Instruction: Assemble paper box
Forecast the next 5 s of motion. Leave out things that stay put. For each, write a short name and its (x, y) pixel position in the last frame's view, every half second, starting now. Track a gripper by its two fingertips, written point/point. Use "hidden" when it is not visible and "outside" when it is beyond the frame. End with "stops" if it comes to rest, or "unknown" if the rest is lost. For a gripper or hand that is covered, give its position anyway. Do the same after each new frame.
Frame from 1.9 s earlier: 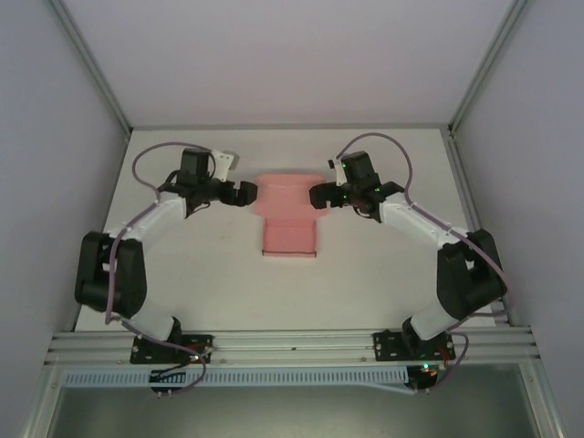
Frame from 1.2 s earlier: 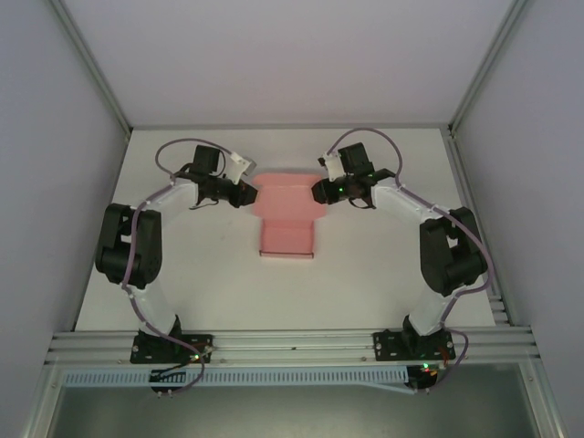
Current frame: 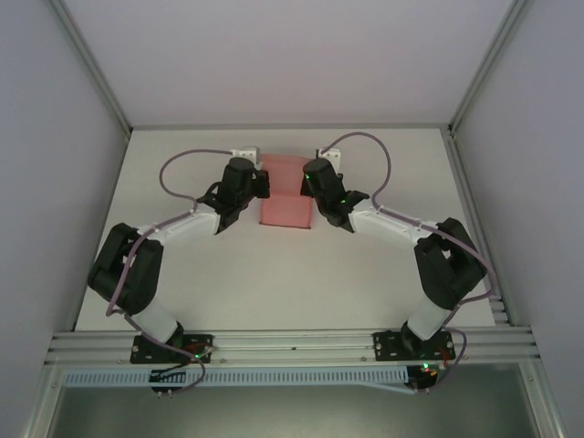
pink paper box: (286, 192) (284, 201) (283, 211) (283, 220) (286, 231) (290, 238) (293, 242) (295, 245) stops
robot's left gripper: (264, 171)/(264, 171) (265, 181)/(265, 181) (265, 190)/(265, 190) (264, 208)/(264, 208) (266, 217)/(266, 217) (270, 223)/(270, 223) (270, 237)/(274, 239) (258, 239)/(280, 252) (247, 226)/(275, 237) (238, 193)/(270, 193) (256, 217)/(284, 217)
robot's right gripper: (316, 171)/(316, 171) (315, 177)/(316, 177) (315, 192)/(315, 192) (312, 207)/(314, 207) (309, 213)/(318, 212) (317, 224)/(319, 224) (318, 234)/(320, 234) (318, 246)/(323, 246) (311, 247)/(337, 243) (324, 229)/(357, 226) (321, 214)/(354, 218)

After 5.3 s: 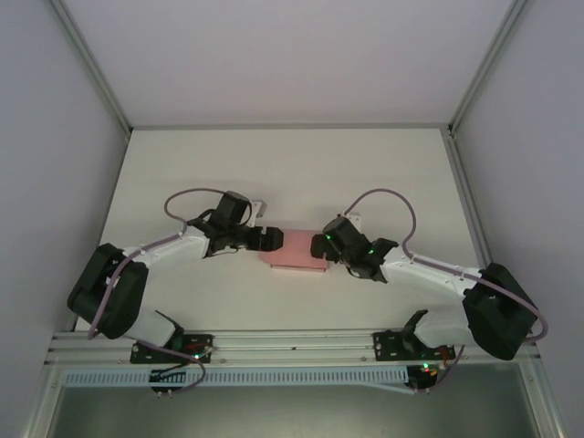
pink paper box: (297, 249) (303, 254) (301, 250) (299, 248) (297, 244) (295, 240) (295, 238) (313, 224) (308, 239) (308, 239) (304, 242)
robot's left gripper: (260, 237)/(283, 238) (270, 248)/(283, 249) (275, 245)/(282, 245) (273, 242)/(274, 242) (271, 242)/(272, 242) (269, 242)/(272, 241) (256, 213)/(277, 215) (295, 227)/(307, 263) (294, 220)/(302, 254) (297, 228)/(301, 249) (298, 234)/(301, 249)
robot's right gripper: (319, 241)/(348, 245) (323, 248)/(335, 252) (320, 245)/(333, 249) (317, 235)/(339, 246) (310, 235)/(330, 247) (311, 236)/(320, 243) (316, 229)/(323, 234) (332, 219)/(338, 227) (326, 236)/(332, 245) (326, 234)/(332, 243) (318, 225)/(333, 248)

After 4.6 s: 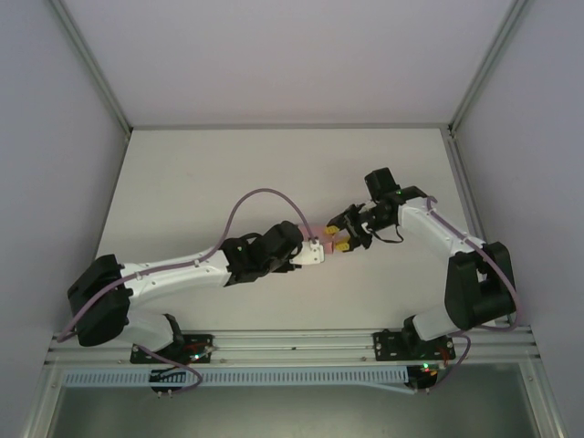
pink paper box: (308, 239) (303, 243) (293, 245) stops
robot's left gripper: (298, 231)/(301, 249) (296, 234)/(298, 250) (284, 238)/(286, 252) (283, 238)/(285, 253) (284, 239)/(286, 254) (284, 239)/(286, 254) (284, 239)/(286, 254) (286, 237)/(289, 252) stops
robot's right gripper: (326, 233)/(332, 243) (322, 219)/(339, 246) (355, 205)/(381, 215) (327, 220)/(346, 213) (319, 234)/(329, 221) (320, 237)/(326, 228) (321, 234)/(321, 234) (318, 228)/(319, 228) (319, 228)/(320, 228) (321, 233)/(321, 233) (323, 233)/(323, 233)

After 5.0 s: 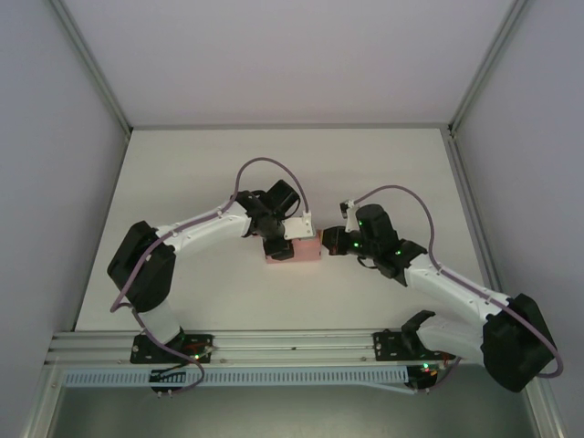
pink paper box: (293, 247) (293, 250) (291, 252) (291, 251) (291, 250) (287, 251) (284, 252) (284, 255) (284, 257) (288, 260) (293, 265)
robot's left gripper: (288, 236)/(291, 251) (287, 230)/(293, 253) (264, 213)/(285, 240) (252, 231)/(267, 242) (260, 239)/(262, 240) (261, 239)/(261, 239) (259, 239)/(259, 239) (260, 242)/(260, 242) (260, 253)/(260, 253) stops
robot's right gripper: (323, 233)/(323, 233) (324, 237)/(324, 237) (321, 237)/(321, 237) (319, 235)/(319, 235) (318, 235)/(319, 235) (315, 236)/(315, 236) (312, 238)/(312, 238) (311, 239)/(311, 239) (312, 246)/(312, 246) (291, 252)/(321, 245) (290, 245)/(318, 242)

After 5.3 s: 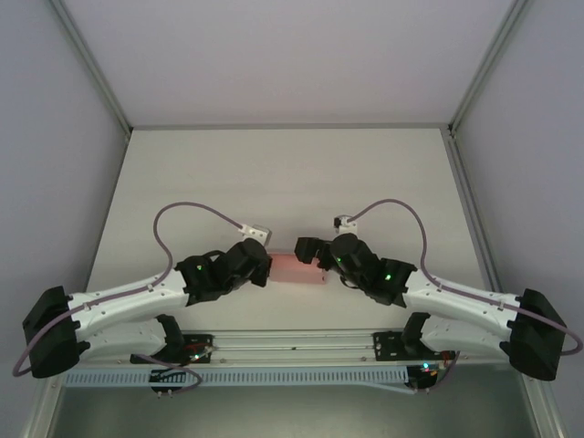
pink paper box: (297, 268) (295, 268) (294, 268) (293, 268) (291, 267) (290, 265) (287, 261) (285, 260) (287, 260) (287, 260) (286, 251)
robot's left gripper: (267, 256)/(267, 256) (267, 258)/(270, 259) (248, 254)/(279, 265) (250, 251)/(273, 252) (262, 257)/(267, 257) (264, 257)/(266, 257) (261, 255)/(263, 254) (243, 236)/(267, 236) (208, 203)/(239, 197) (193, 198)/(224, 192) (193, 196)/(225, 190)
robot's right gripper: (301, 239)/(329, 242) (321, 250)/(342, 259) (319, 253)/(339, 261) (319, 253)/(339, 260) (316, 253)/(334, 255) (318, 255)/(322, 253) (313, 248)/(317, 246) (309, 248)/(329, 239) (279, 241)/(303, 216) (277, 265)/(285, 235) (288, 258)/(289, 245)

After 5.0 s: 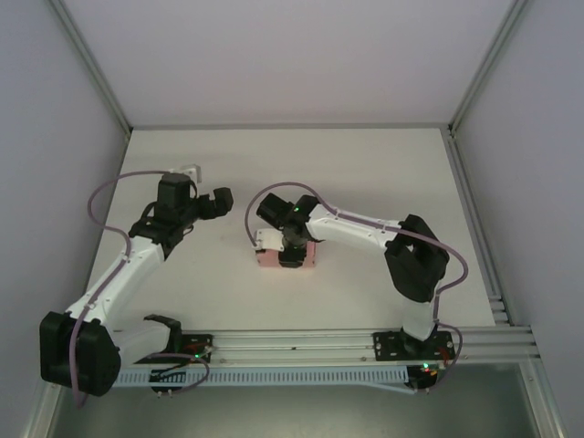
pink paper box: (286, 251) (288, 224) stops
robot's left gripper: (194, 196)/(225, 190) (187, 193)/(220, 187) (186, 195)/(218, 189) (186, 194)/(218, 188) (184, 190)/(217, 185) (269, 230)/(284, 238) (289, 243)/(294, 246) (291, 238)/(297, 241) (285, 237)/(291, 241) (285, 236)/(295, 243) (275, 232)/(296, 244)
robot's right gripper: (288, 259)/(289, 246) (291, 220)/(289, 207) (294, 224)/(293, 206) (289, 243)/(290, 210) (308, 211)/(329, 180) (290, 182)/(308, 169) (287, 198)/(299, 192) (286, 198)/(292, 195) (289, 203)/(292, 200) (290, 200)/(297, 196) (292, 180)/(307, 174)

